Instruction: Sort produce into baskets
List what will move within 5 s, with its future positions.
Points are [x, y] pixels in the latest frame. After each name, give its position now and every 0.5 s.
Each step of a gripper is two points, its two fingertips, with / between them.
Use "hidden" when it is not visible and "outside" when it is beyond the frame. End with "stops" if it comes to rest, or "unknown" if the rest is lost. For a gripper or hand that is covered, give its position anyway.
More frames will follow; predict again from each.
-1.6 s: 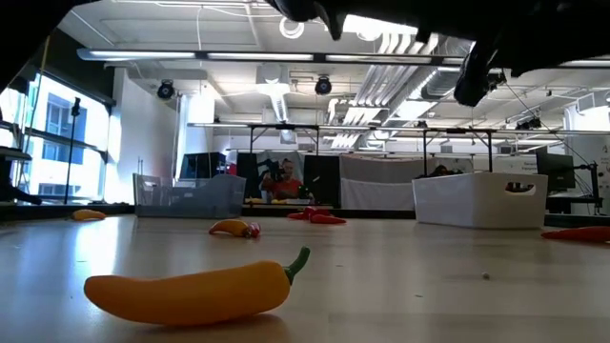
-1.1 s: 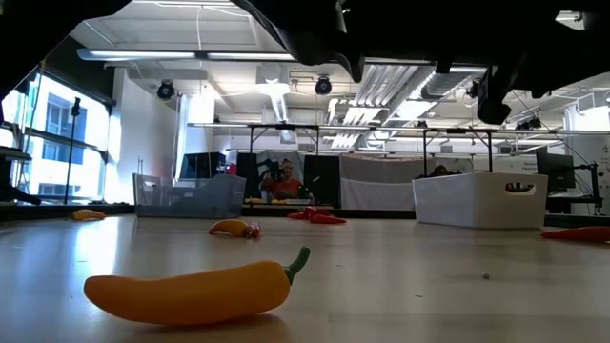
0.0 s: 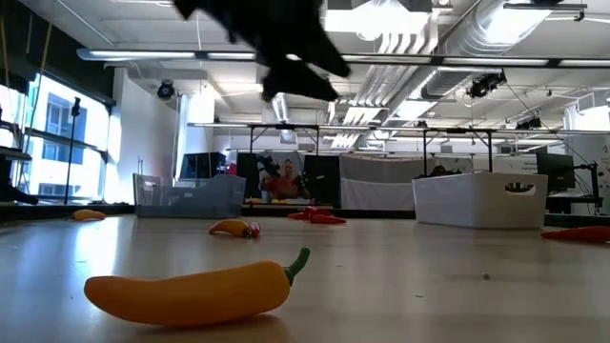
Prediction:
small red bell pepper: [320, 214] [320, 214] [320, 214] [320, 214] [320, 214] [333, 216] [351, 218] [370, 219] [386, 220] [392, 220] [394, 220]
robot's left gripper: [338, 100]/[350, 77] [269, 63]/[276, 35] [226, 90]/[228, 72] [212, 105]/[213, 92] [214, 104]/[215, 90] [214, 103]/[215, 91] [214, 103]/[215, 91] [215, 103]/[215, 91] [215, 103]/[214, 91] [221, 98]/[221, 85] [221, 98]/[221, 85]
robot's right gripper: outside [369, 79]/[369, 79] [311, 140]/[318, 146] [303, 191]/[321, 197] [317, 197]/[331, 202] [319, 208]/[334, 212] [346, 215]/[363, 216] [363, 183]/[382, 183] [387, 201]/[407, 202] [381, 218]/[399, 222] [384, 225]/[403, 228]

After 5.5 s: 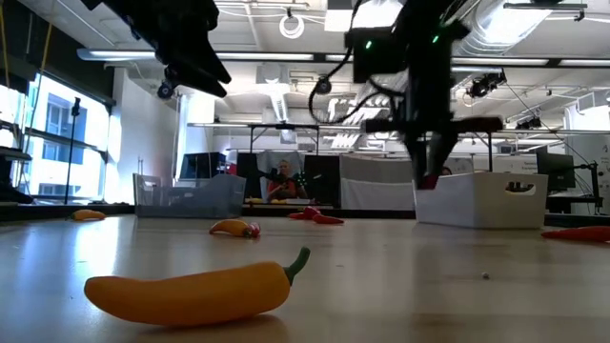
small red bell pepper: [427, 180] [549, 84] hidden hidden hidden hidden hidden hidden hidden hidden hidden
small red bell pepper: [312, 212] [312, 212] [312, 212] [312, 212] [312, 212] [312, 212] [312, 212] [312, 212] [312, 212] [302, 214] [291, 219]
red chili pepper: [328, 219] [328, 219] [328, 219] [328, 219] [328, 219] [328, 219] [328, 219] [328, 219] [328, 219] [364, 225] [421, 230]
robot's left gripper: [225, 96]/[230, 83] [243, 75]/[253, 54] [256, 39]/[264, 9] [258, 21]/outside [257, 18]/outside [254, 11]/outside [280, 117]/[292, 102] [304, 179]/[313, 176] [318, 197]/[318, 197] [313, 209]/[313, 209] [284, 146]/[284, 146]
robot's right gripper: [425, 188]/[428, 188] [539, 94]/[545, 95] outside outside outside [519, 56]/[578, 81] [370, 57]/[393, 83] [366, 45]/[384, 71] [336, 43]/[352, 68] [310, 42]/[322, 70] [324, 73]/[335, 90]

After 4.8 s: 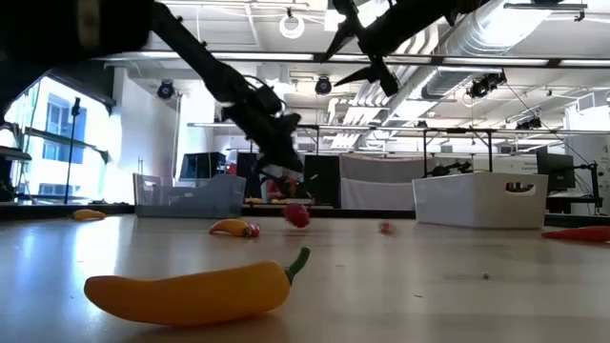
small red bell pepper: [296, 215] [282, 225] [282, 225] [282, 225] [292, 191] [301, 157] [431, 111] hidden hidden hidden hidden
red chili pepper: [386, 228] [473, 233] stops
robot's left gripper: [304, 171]/[304, 171] [258, 103]/[258, 103] outside outside outside outside [212, 1]/[212, 1] [216, 2]/[216, 2] [216, 2]/[216, 2] outside [207, 13]/[207, 13]
robot's right gripper: [322, 63]/[334, 83] [329, 88]/[345, 108] [272, 134]/[283, 155] [285, 203]/[273, 197] [293, 238]/[278, 231] [301, 164]/[300, 164] [567, 20]/[557, 40] outside outside outside outside/[383, 46]

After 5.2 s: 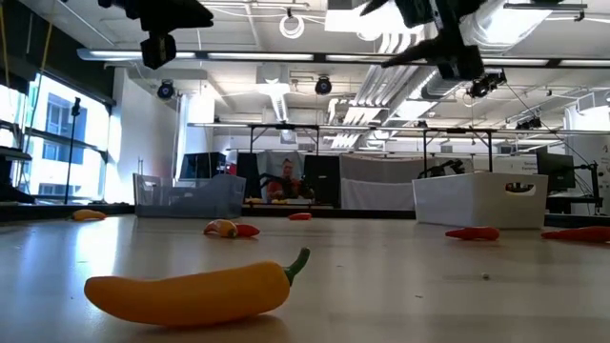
red chili pepper: [473, 233] [473, 233] [473, 233] [473, 234] [474, 234] [474, 234] [443, 222] [302, 175] [207, 157] hidden hidden
robot's left gripper: [212, 25]/[212, 22] [227, 49]/[229, 36] [239, 20]/[241, 5] outside outside outside outside outside outside outside outside
robot's right gripper: [361, 20]/[381, 65] [497, 163]/[477, 177] [475, 233]/[455, 227] [450, 222]/[444, 221] [339, 128]/[340, 131] [476, 207]/[453, 207] [484, 244]/[476, 242] [285, 146]/[285, 146] [194, 139]/[195, 139] [198, 155]/[210, 160] [245, 128]/[265, 133]

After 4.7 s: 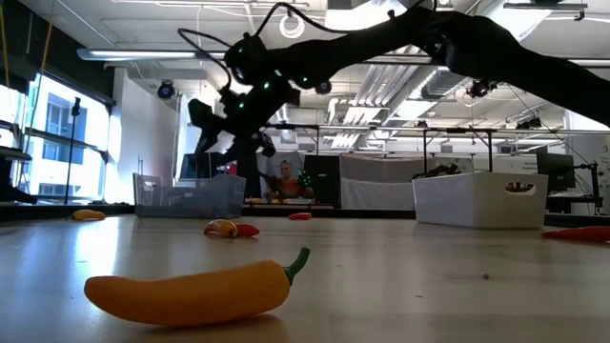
red chili pepper: [579, 234] [579, 234] [579, 234] [579, 234] [579, 234] [508, 191] hidden hidden hidden hidden hidden
robot's left gripper: outside outside outside outside outside [176, 126]/[179, 117] [146, 156]/[148, 143] [115, 188]/[118, 176] [118, 186]/[120, 175] [123, 181]/[125, 170] [119, 171]/[121, 158]
robot's right gripper: [200, 150]/[221, 159] [289, 143]/[305, 145] [494, 146]/[517, 151] [568, 203]/[578, 205] [571, 234]/[579, 234] [510, 201]/[511, 201] [270, 147]/[271, 147] [205, 138]/[207, 141] [235, 148]/[255, 160] [292, 193]/[312, 198] [306, 211]/[324, 214]

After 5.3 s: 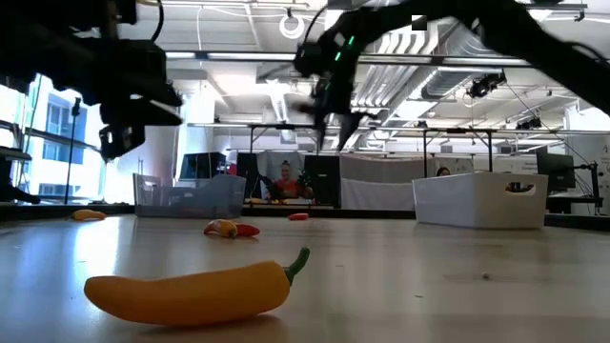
red chili pepper: [298, 216] [298, 216] [298, 216] [298, 216] [298, 216] [298, 216] [298, 216] [294, 218] [291, 219] [267, 218] [272, 220]
translucent blue basket: [189, 196] [189, 196] [189, 196] [193, 177] [199, 196] [199, 196] [199, 196] [198, 197] [197, 198] [182, 196] [182, 196]
robot's left gripper: [181, 125]/[182, 110] [274, 138]/[274, 137] [299, 184]/[299, 184] [290, 211]/[290, 211] [295, 195]/[295, 195] [303, 190]/[303, 190] [303, 206]/[303, 206] [297, 217]/[297, 217] [287, 220]/[287, 220] [265, 223]/[265, 223] [273, 226]/[273, 226]
robot's right gripper: [321, 155]/[338, 156] [392, 129]/[397, 129] [399, 109]/[400, 109] [381, 96]/[381, 96] [374, 86]/[374, 86] [374, 86]/[374, 86] [373, 85]/[373, 85] [372, 80]/[372, 80] stops

